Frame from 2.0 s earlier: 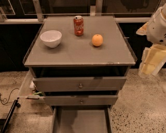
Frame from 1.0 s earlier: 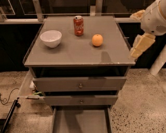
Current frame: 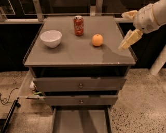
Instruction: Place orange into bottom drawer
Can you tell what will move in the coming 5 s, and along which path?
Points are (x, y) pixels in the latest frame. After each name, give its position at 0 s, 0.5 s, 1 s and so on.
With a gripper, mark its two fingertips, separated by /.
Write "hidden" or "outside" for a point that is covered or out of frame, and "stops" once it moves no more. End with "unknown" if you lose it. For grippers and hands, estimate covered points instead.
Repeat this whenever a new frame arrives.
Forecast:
robot gripper: (120, 50)/(122, 15) (113, 50)/(116, 16) (105, 50)/(106, 19) (101, 49)/(103, 22) (99, 50)/(103, 25) (98, 52)/(104, 27) (96, 52)/(103, 27) (95, 50)/(102, 26) (94, 46)/(99, 28) (93, 42)/(96, 32) (94, 42)/(96, 32)

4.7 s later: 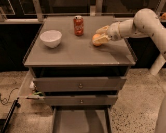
robot gripper: (93, 42)/(96, 32) (94, 41)/(96, 32) (94, 41)/(96, 32) (94, 41)/(96, 32) (93, 42)/(96, 32) (93, 45)/(97, 31) (94, 50)/(102, 25) (94, 51)/(102, 27) (94, 48)/(99, 31) (93, 45)/(96, 34) (93, 44)/(96, 34)

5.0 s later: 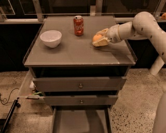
orange: (98, 40) (99, 39) (99, 38) (107, 42) (114, 54) (116, 68) (113, 82) (110, 86) (104, 98) (99, 106) (95, 114)
robot gripper: (93, 44)/(96, 34) (94, 43)/(97, 33) (94, 42)/(98, 31) (101, 46)/(105, 35) (107, 58)/(112, 46) (109, 73)/(115, 59) (106, 86)/(111, 73) (104, 90)/(109, 78) (99, 103)/(103, 91) (94, 111)/(98, 99) (90, 119)/(93, 107)

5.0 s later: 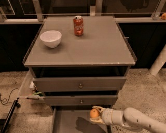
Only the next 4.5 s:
orange: (95, 114) (93, 114) (92, 115) (91, 117) (90, 118) (89, 118) (88, 120) (87, 121) stops
robot gripper: (90, 119)/(93, 107) (89, 119)/(91, 107) (88, 120)/(90, 109) (87, 122)/(89, 111) (87, 122)/(89, 112) (86, 123)/(88, 113) (85, 124)/(87, 115) (84, 125)/(86, 116) stops

